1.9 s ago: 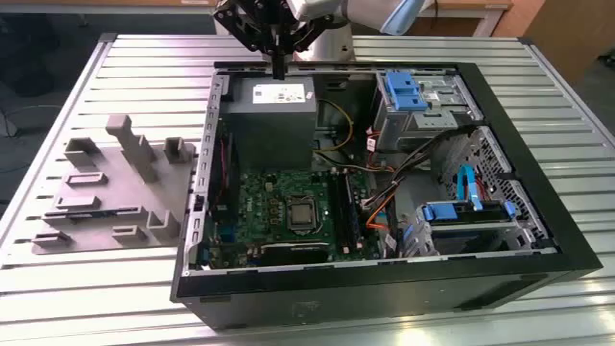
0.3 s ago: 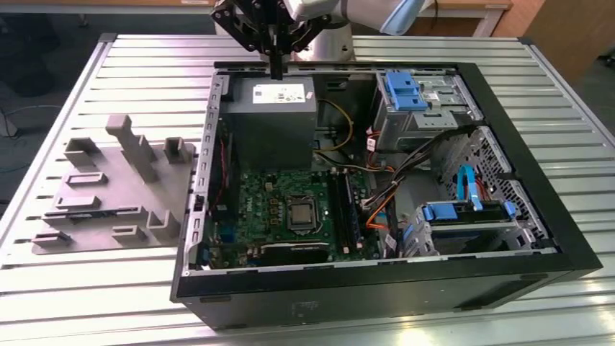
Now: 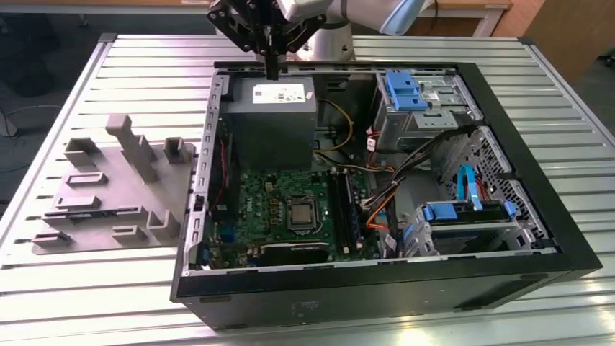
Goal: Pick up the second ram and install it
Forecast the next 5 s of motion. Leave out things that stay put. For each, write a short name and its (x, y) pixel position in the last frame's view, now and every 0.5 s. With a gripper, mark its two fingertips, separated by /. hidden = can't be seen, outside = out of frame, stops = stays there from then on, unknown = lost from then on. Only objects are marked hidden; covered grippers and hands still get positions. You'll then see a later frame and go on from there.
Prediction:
gripper: (275, 92)/(275, 92) (265, 93)/(265, 93) (253, 94)/(252, 94) (238, 95)/(238, 95) (224, 96)/(224, 96) (210, 97)/(209, 97) (194, 98)/(194, 98) (179, 100)/(179, 100) (171, 103)/(171, 103) (165, 107)/(164, 107) (158, 112)/(157, 112)

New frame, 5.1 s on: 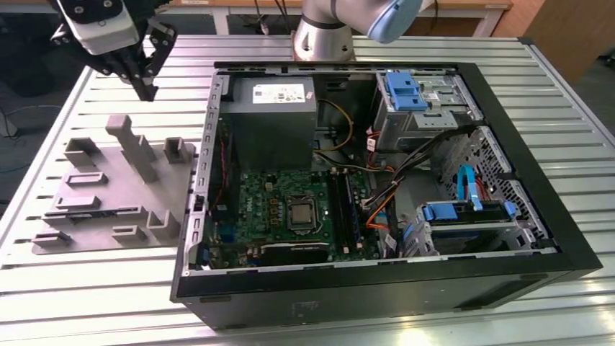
gripper: (157, 114)/(156, 114) (152, 120)/(151, 120) (148, 127)/(147, 127) (142, 134)/(141, 134) (133, 141)/(132, 141) (124, 146)/(123, 146) (117, 153)/(116, 153) (111, 159)/(111, 159) (104, 165)/(104, 165) (99, 170)/(98, 170) (94, 174)/(94, 174)

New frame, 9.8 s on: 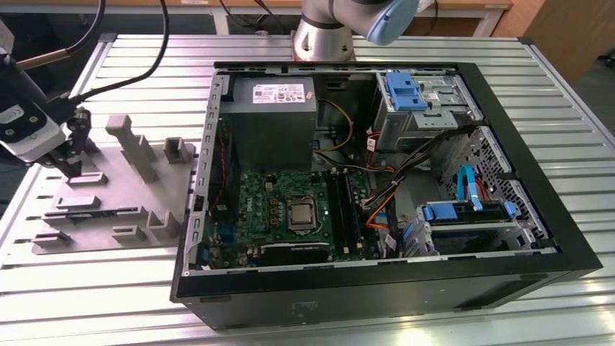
gripper: (86, 186)/(85, 186) (86, 187)/(86, 187) (87, 188)/(86, 188) (87, 189)/(87, 189) (88, 190)/(87, 190) (88, 191)/(88, 191) (88, 192)/(88, 193) (89, 193)/(88, 194) stops

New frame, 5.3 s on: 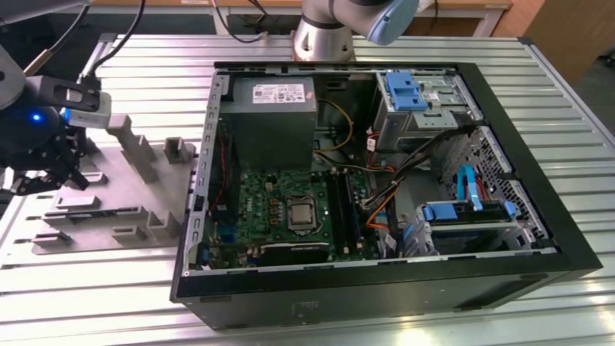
gripper: (90, 198)/(90, 199) (91, 200)/(90, 200) (91, 201)/(91, 201) (91, 203)/(91, 203) (89, 205)/(89, 206) (89, 205)/(89, 206) (90, 209)/(90, 209) (89, 216)/(89, 216) (91, 219)/(91, 220) stops

